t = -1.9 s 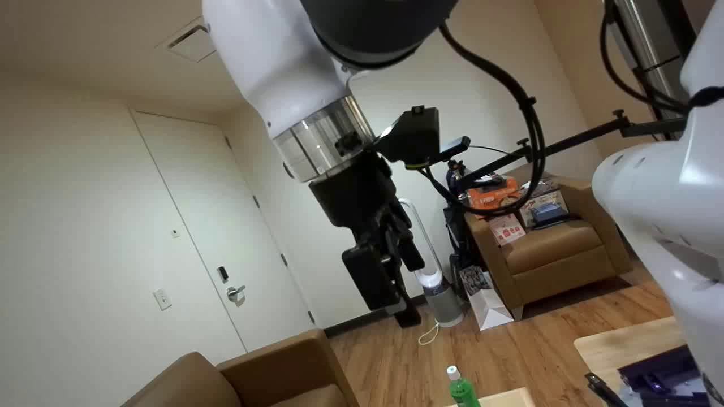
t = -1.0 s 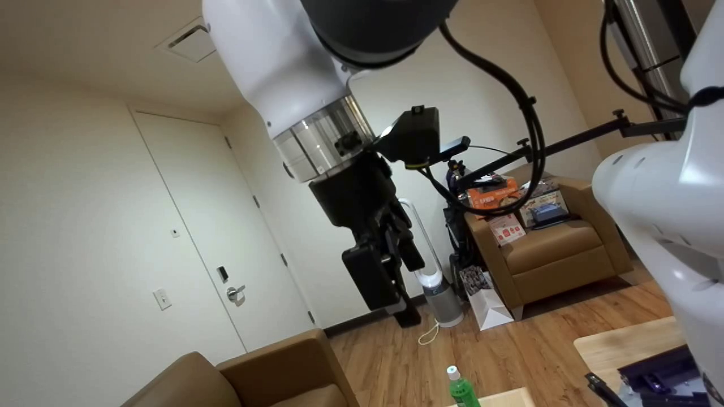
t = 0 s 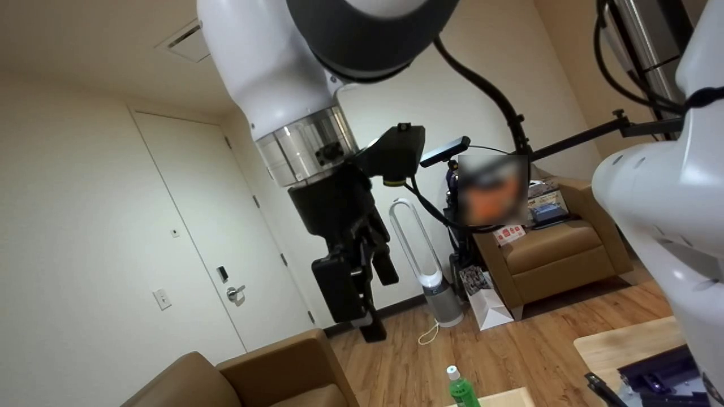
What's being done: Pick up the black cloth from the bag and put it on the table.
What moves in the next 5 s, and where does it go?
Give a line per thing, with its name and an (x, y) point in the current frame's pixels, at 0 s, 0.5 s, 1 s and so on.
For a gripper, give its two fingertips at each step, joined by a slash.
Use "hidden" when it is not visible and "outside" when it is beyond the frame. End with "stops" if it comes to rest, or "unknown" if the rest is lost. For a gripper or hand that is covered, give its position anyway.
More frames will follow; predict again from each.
gripper: (391, 283)/(377, 335) (350, 325)/(320, 383) outside outside outside outside outside outside outside outside outside

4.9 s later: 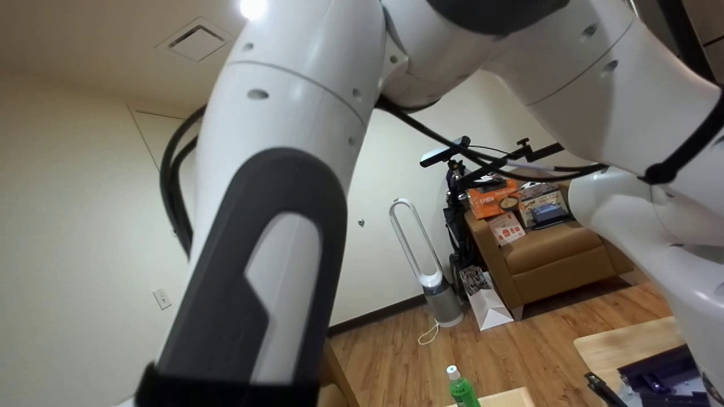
gripper: outside outside outside outside outside outside outside outside outside outside (333, 387)/(328, 388)

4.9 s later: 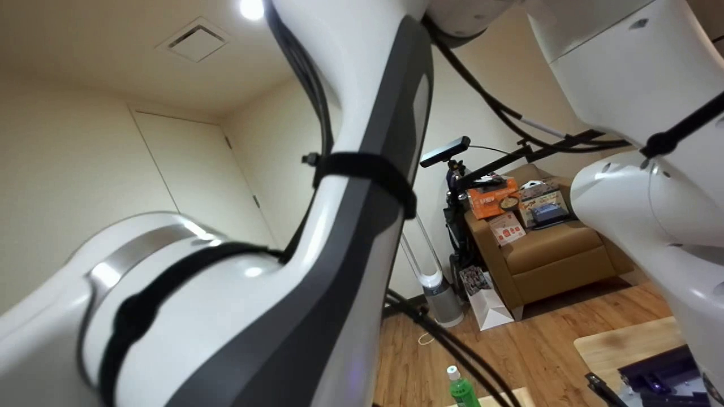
black cloth: hidden hidden (400, 389) (407, 386) (415, 383) (432, 393) (446, 401) hidden hidden hidden hidden
gripper: outside (378, 334)/(374, 334) (366, 342)/(362, 342) (388, 343)/(384, 343) (401, 356)/(398, 356) (423, 384)/(420, 383) outside outside outside outside outside

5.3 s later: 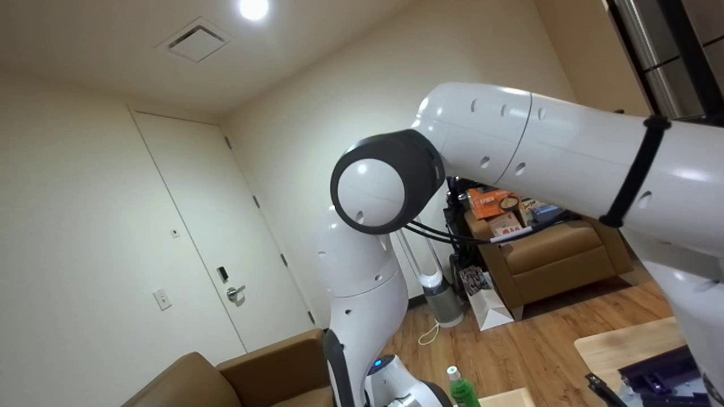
gripper: outside outside outside outside outside outside outside/(390, 388) outside/(371, 403) outside (374, 406)/outside (369, 400)/outside

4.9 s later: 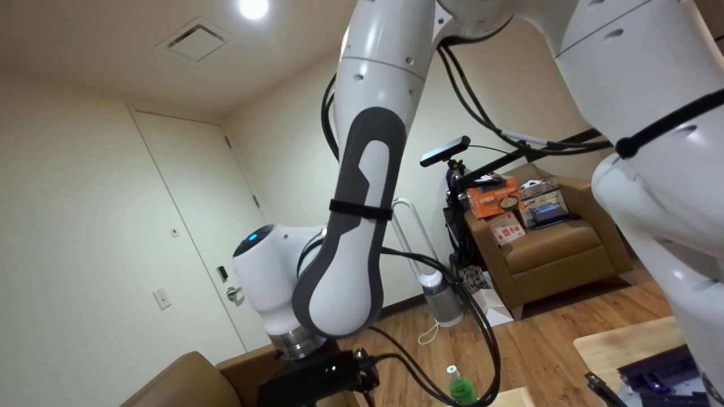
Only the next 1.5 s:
gripper: (371, 405)/outside (367, 385)/outside (356, 384)/outside (349, 386)/outside

